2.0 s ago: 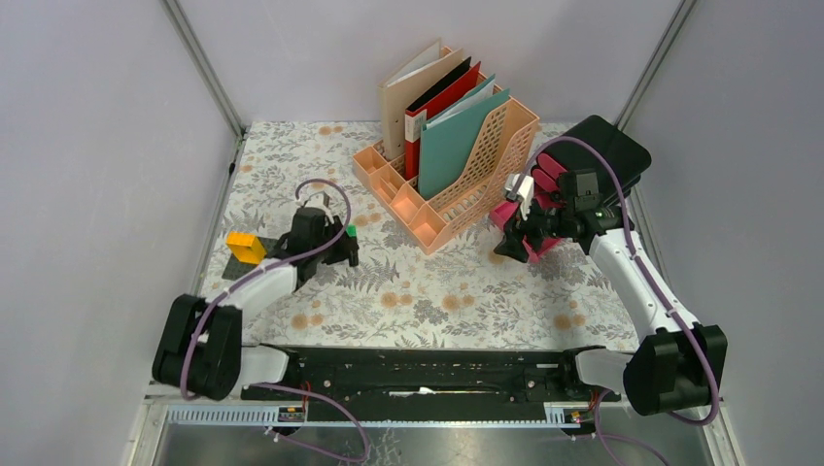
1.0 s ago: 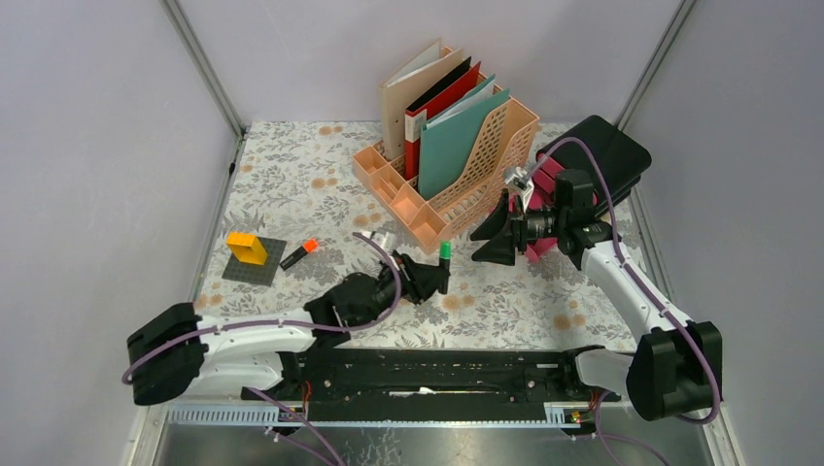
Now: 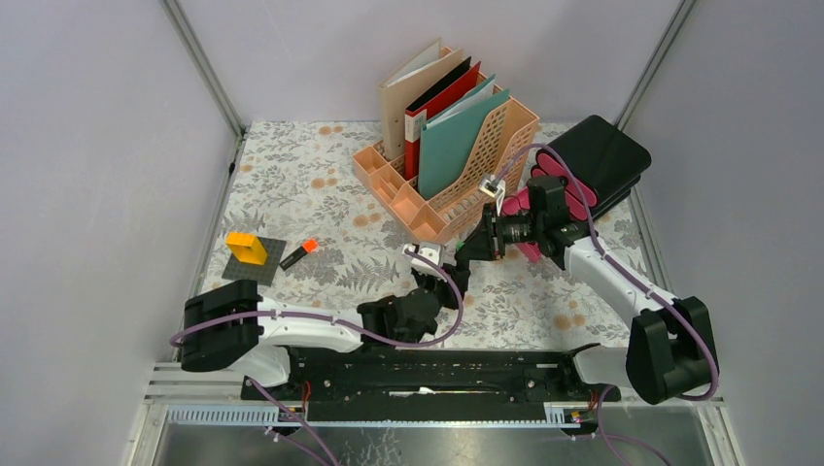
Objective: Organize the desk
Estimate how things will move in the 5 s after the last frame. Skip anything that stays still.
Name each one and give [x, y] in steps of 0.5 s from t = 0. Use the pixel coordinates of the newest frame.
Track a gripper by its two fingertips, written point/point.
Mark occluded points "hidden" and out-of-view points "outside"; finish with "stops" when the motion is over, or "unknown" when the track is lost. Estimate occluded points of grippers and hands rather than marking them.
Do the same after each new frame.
robot's left gripper: [459, 267]/[467, 268] [427, 264]/[462, 275] [382, 269]/[418, 276] [375, 270]/[411, 275] [368, 268]/[404, 270] [324, 256]/[356, 244] [315, 241]/[349, 230] [312, 211]/[346, 222] [297, 245]/[322, 255] [297, 246]/[317, 254] [296, 246]/[313, 253]
robot's right gripper: [455, 254]/[455, 253] [466, 246]/[467, 243] [521, 201]/[526, 199] [521, 207]/[539, 207] [503, 210]/[529, 201] [489, 236]/[507, 217] [486, 243]/[501, 222] stops

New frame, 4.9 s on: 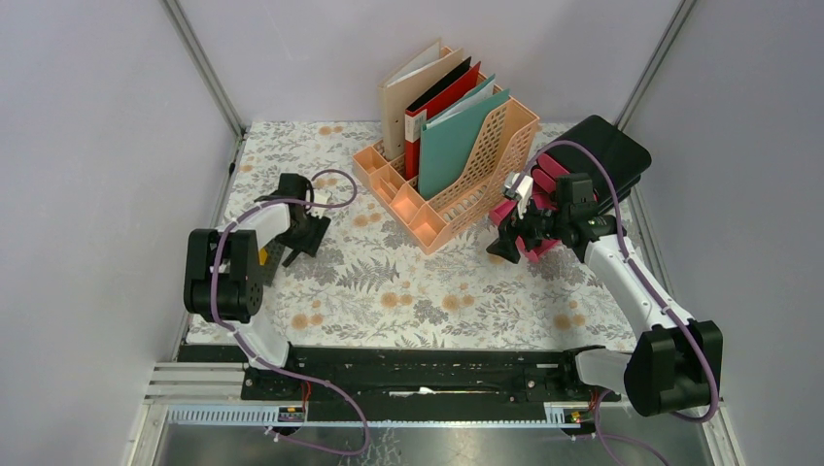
orange-capped black marker: [299, 254] [306, 252] [333, 242] [375, 265] [416, 281] [452, 269] [471, 256] [475, 252] [476, 251] [481, 251] [501, 235]
robot's left gripper: [295, 247]/[314, 254] [307, 248]/[311, 249] [334, 238]/[340, 238] [371, 256]/[375, 256] [417, 282]/[419, 283] [456, 259]/[459, 261] [469, 252]/[473, 253] [473, 251]/[478, 251] [463, 249]/[483, 249] [435, 253]/[461, 263] [410, 254]/[435, 267]
robot's right gripper: [487, 249]/[500, 224] [487, 249]/[499, 224] [485, 249]/[496, 221] [486, 269]/[490, 230] [484, 280]/[484, 249] [473, 288]/[471, 261] [469, 283]/[473, 256] [468, 272]/[473, 255] [469, 268]/[471, 262] [475, 267]/[477, 260] [496, 249]/[500, 243]

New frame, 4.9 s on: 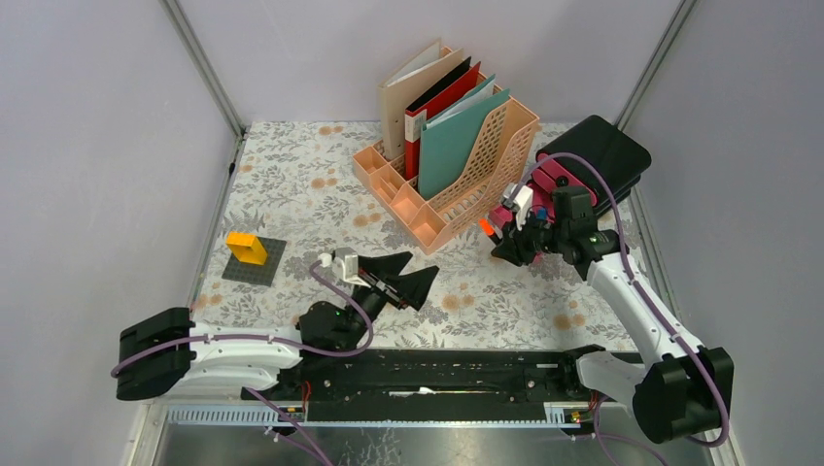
orange-capped black marker: [497, 238] [523, 214] hidden hidden hidden hidden hidden hidden hidden hidden hidden
pink drawer: [530, 223] [530, 223] [530, 223] [530, 223] [530, 223] [533, 223] [559, 203] [565, 198] stops
robot's left gripper: [412, 252]/[437, 265] [404, 256]/[430, 269] [404, 258]/[430, 270] [402, 259]/[427, 271] [400, 260]/[426, 272] [398, 260]/[424, 271] [394, 259]/[419, 269] [383, 260]/[407, 269] stops
robot's right gripper: [492, 252]/[496, 245] [525, 222]/[533, 219] [540, 217]/[556, 215] [526, 216]/[551, 212] [500, 248]/[517, 234] [500, 246]/[500, 246] [524, 240]/[534, 229] [532, 231]/[550, 211] [515, 226]/[532, 205] [523, 241]/[523, 241] [541, 228]/[555, 212]

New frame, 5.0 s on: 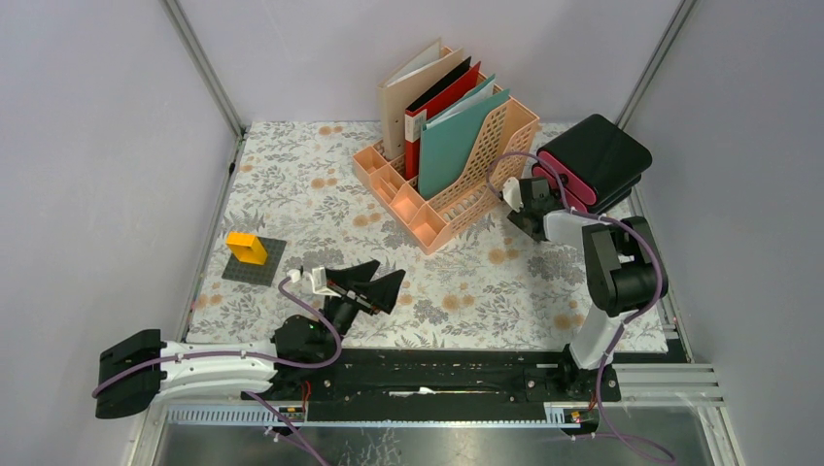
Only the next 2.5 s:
robot's left gripper: [379, 260]/[403, 269] [376, 255]/[403, 263] [281, 136]/[313, 125] [283, 123]/[310, 111] [297, 124]/[328, 119] [295, 128]/[328, 128]
robot's right gripper: [542, 228]/[557, 211] [533, 228]/[554, 206] [535, 180]/[572, 154] [554, 122]/[605, 97] [568, 137]/[622, 119] [563, 142]/[615, 128]

